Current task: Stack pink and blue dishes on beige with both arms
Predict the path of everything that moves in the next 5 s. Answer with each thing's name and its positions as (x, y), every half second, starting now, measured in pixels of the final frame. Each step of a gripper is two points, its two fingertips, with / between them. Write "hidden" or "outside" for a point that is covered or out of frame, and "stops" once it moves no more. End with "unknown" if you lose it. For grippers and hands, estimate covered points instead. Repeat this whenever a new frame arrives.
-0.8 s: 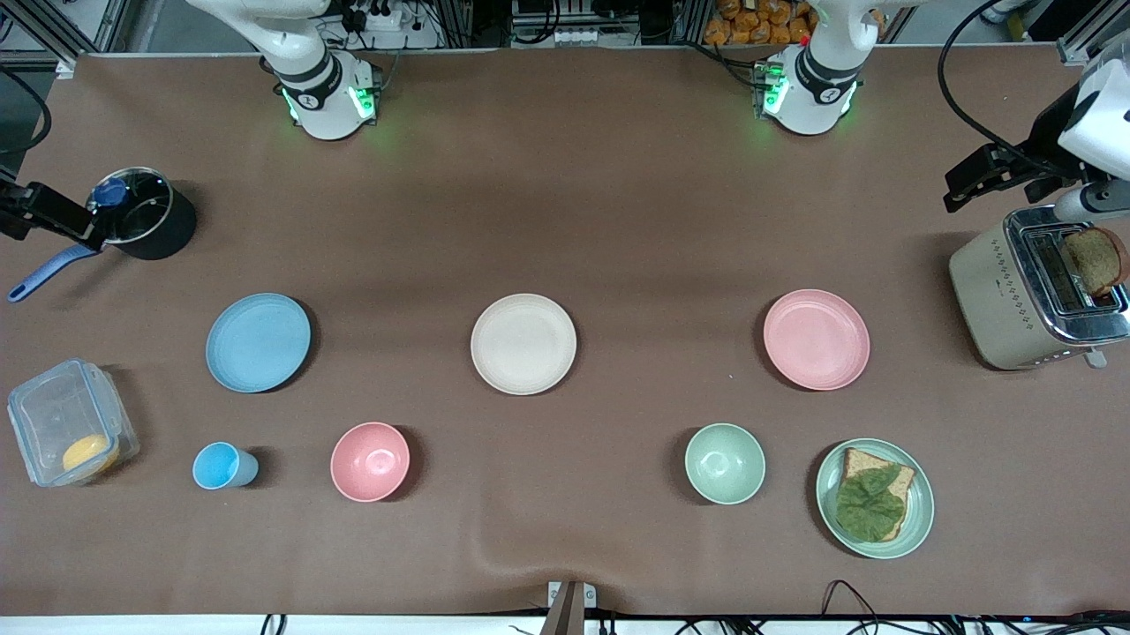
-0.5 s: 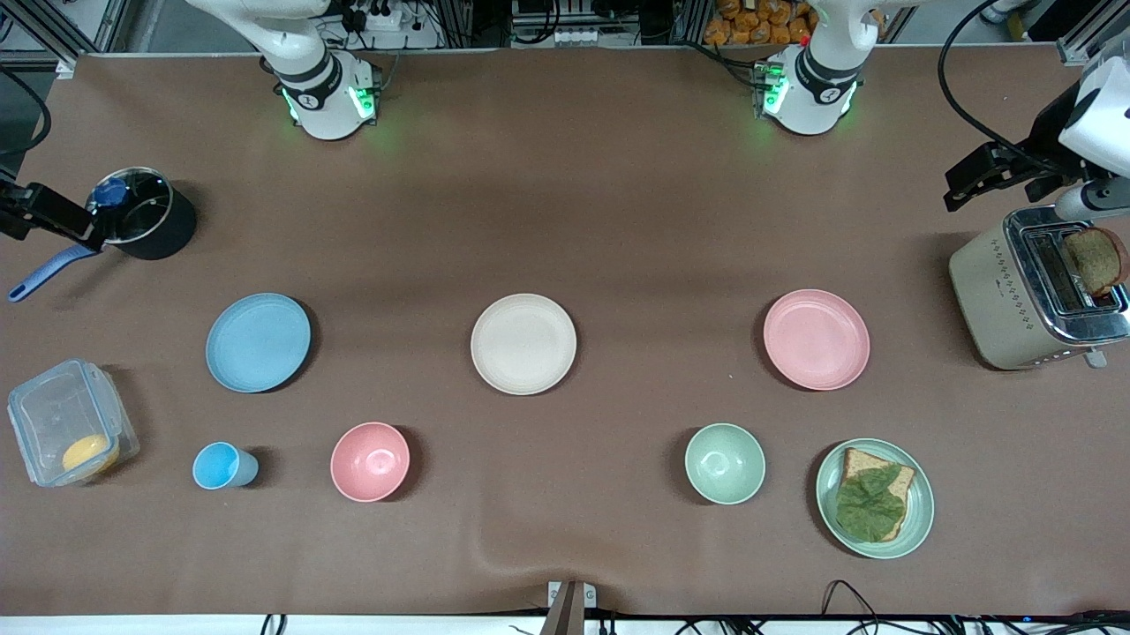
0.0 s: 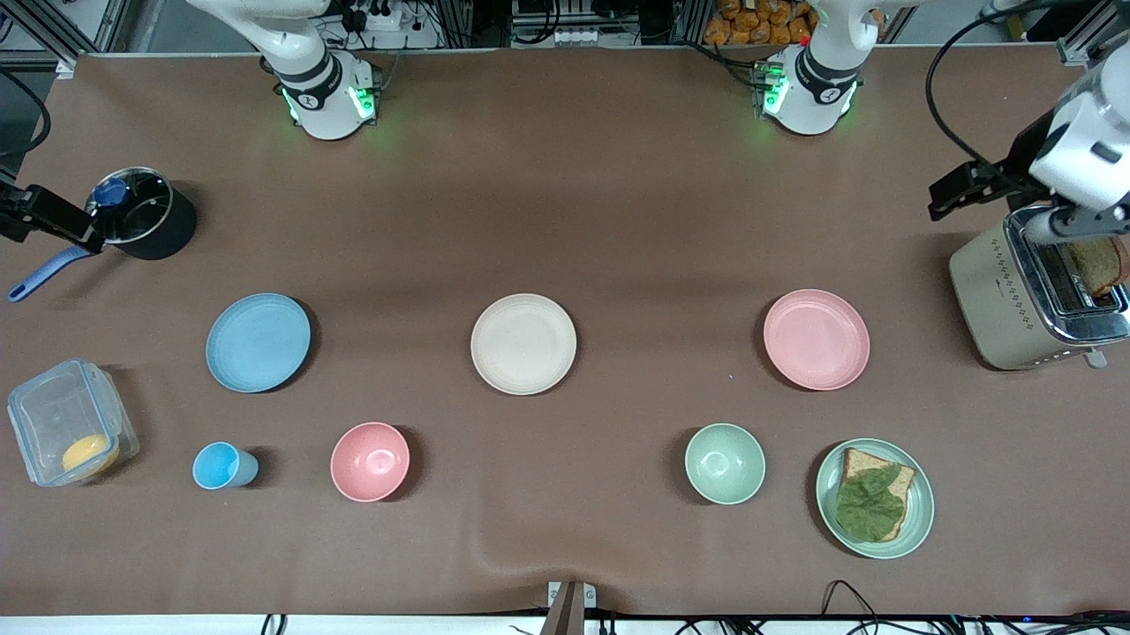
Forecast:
pink plate: (816, 339) (816, 339) (816, 339) (816, 339) (814, 342) (811, 349) (808, 355) (760, 352) (673, 342) (585, 331) (540, 329)
blue plate: (258, 342) (258, 342) (258, 342) (258, 342) (257, 343) (256, 344) (255, 345) (261, 340) (272, 330) (284, 320) (317, 314)
robot's left gripper: (933, 217)/(1004, 208) (885, 301)/(940, 291) (848, 340)/(893, 330) (844, 349)/(884, 340) (844, 349)/(877, 342) (853, 348)/(866, 345) (863, 351)/(867, 350) (826, 340)/(828, 340) (710, 315)/(713, 314) (609, 306)/(612, 306) (580, 313)/(583, 313)
robot's right gripper: (29, 237)/(98, 247) (32, 242)/(101, 253) (112, 287)/(173, 296) (157, 337)/(206, 349) (184, 334)/(226, 347) (191, 327)/(227, 339) (211, 334)/(218, 336) (211, 335)/(213, 336) (210, 325)/(213, 325) (210, 308)/(213, 309) (256, 308)/(259, 308)

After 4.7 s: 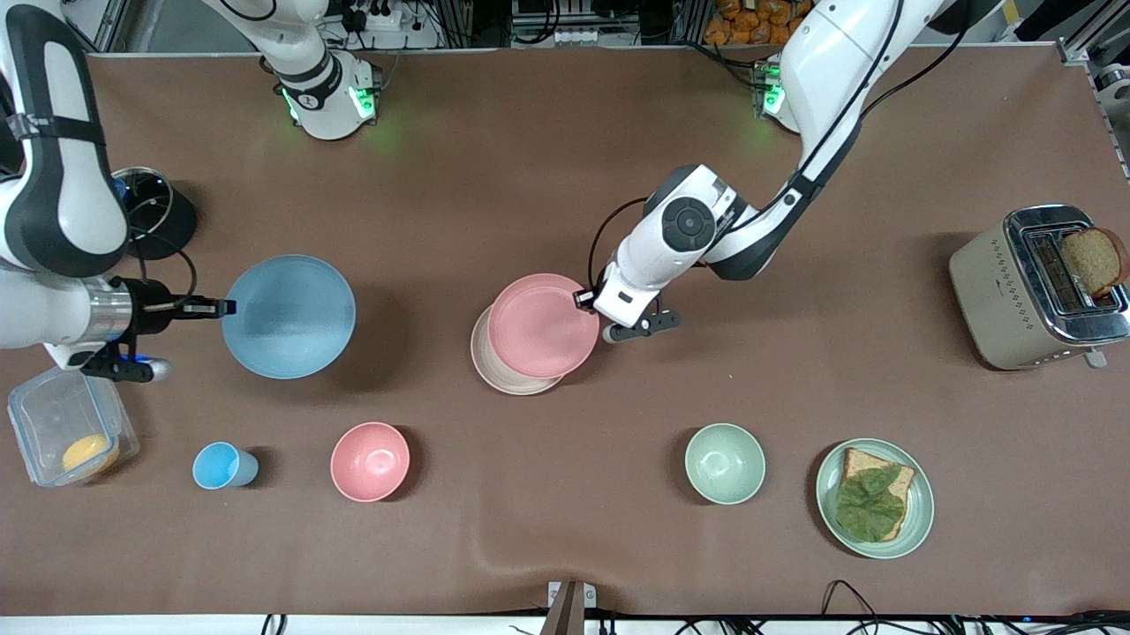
pink plate: (544, 326) (536, 331) (529, 336) (524, 342) (524, 342) (524, 342) (524, 342) hidden hidden hidden hidden
blue plate: (290, 316) (341, 313) (393, 310) (420, 310) (439, 320) (493, 332) (512, 341) (521, 341) stops
robot's left gripper: (590, 310)/(592, 309) (575, 316)/(577, 315) (570, 320)/(572, 320) (563, 326)/(574, 324) (575, 362)/(617, 349) (724, 338)/(778, 319) (867, 276)/(932, 263) (900, 234)/(969, 220) (930, 221)/(1000, 208) (932, 219)/(1003, 206) (932, 211)/(1003, 197)
robot's right gripper: (231, 306)/(233, 307) (284, 316)/(287, 316) (338, 310)/(340, 310) (362, 305)/(364, 305) (384, 313)/(386, 313) (440, 321)/(443, 322) (459, 329)/(462, 330) (471, 327)/(473, 327) (452, 320)/(476, 325) (257, 330)/(305, 331) (149, 280)/(213, 274)

